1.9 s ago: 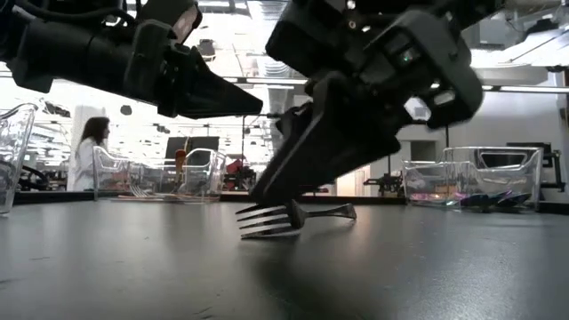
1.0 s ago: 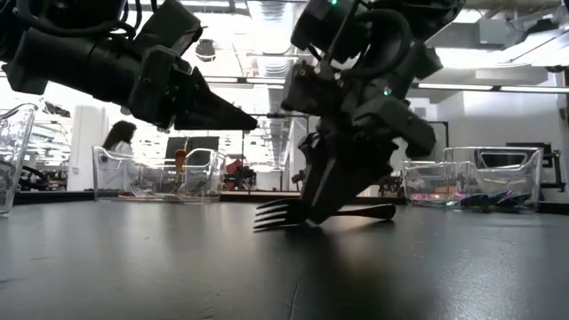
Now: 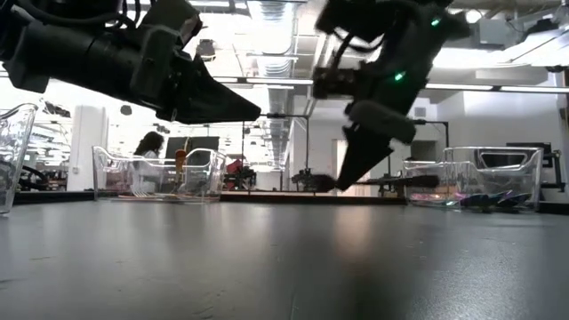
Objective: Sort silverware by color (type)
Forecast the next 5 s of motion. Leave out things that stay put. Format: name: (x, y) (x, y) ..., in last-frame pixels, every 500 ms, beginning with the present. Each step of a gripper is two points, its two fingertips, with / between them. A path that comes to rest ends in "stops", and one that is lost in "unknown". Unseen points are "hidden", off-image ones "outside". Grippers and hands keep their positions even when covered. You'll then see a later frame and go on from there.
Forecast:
dark metal fork: (366, 182) (375, 144) (358, 118) (341, 96) (329, 105) (260, 137) (136, 107) (30, 82) hidden hidden hidden
robot's left gripper: (257, 116)/(259, 114) (281, 98)/(284, 91) (298, 76)/(301, 66) (299, 80)/(304, 72) (304, 65)/(304, 65) (229, 82)/(229, 82) (142, 62)/(142, 62) (58, 6)/(58, 6) (27, 14)/(27, 14) outside outside
robot's right gripper: (341, 190)/(341, 190) (343, 121)/(343, 121) (324, 90)/(325, 91) (320, 87)/(321, 87) (313, 85)/(313, 86) (304, 90)/(310, 94) (300, 113)/(309, 118) (302, 117)/(311, 122) (302, 116)/(311, 122) (306, 123)/(314, 127) (306, 123)/(314, 127)

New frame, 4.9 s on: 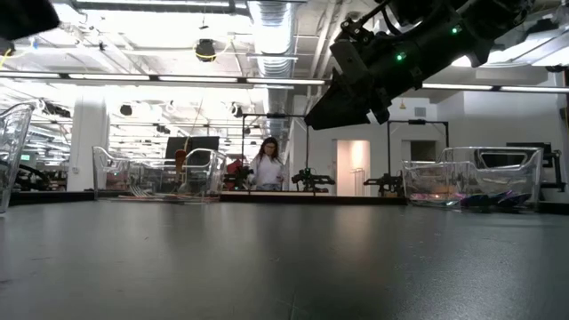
robot's left gripper: outside outside outside (18, 99)/(6, 79) (173, 73)/(170, 65) (181, 81)/(181, 76) (156, 67)/(156, 63) (153, 79)/(153, 78) (150, 48)/(150, 48) (151, 73)/(151, 73) (151, 74)/(151, 74)
robot's right gripper: (306, 123)/(314, 127) (306, 123)/(314, 128) (307, 113)/(315, 120) (332, 50)/(336, 59) (402, 6)/(399, 19) (438, 22)/(433, 33) (441, 41)/(440, 42) (448, 55)/(447, 55) (465, 50)/(464, 51) (473, 50)/(472, 51) (466, 71)/(465, 72)

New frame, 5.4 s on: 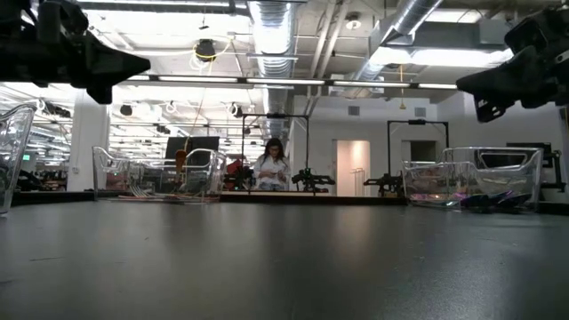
robot's left gripper: (148, 66)/(148, 66) (150, 79)/(150, 79) (138, 18)/(138, 18) (136, 55)/(136, 55) (139, 73)/(139, 73) stops

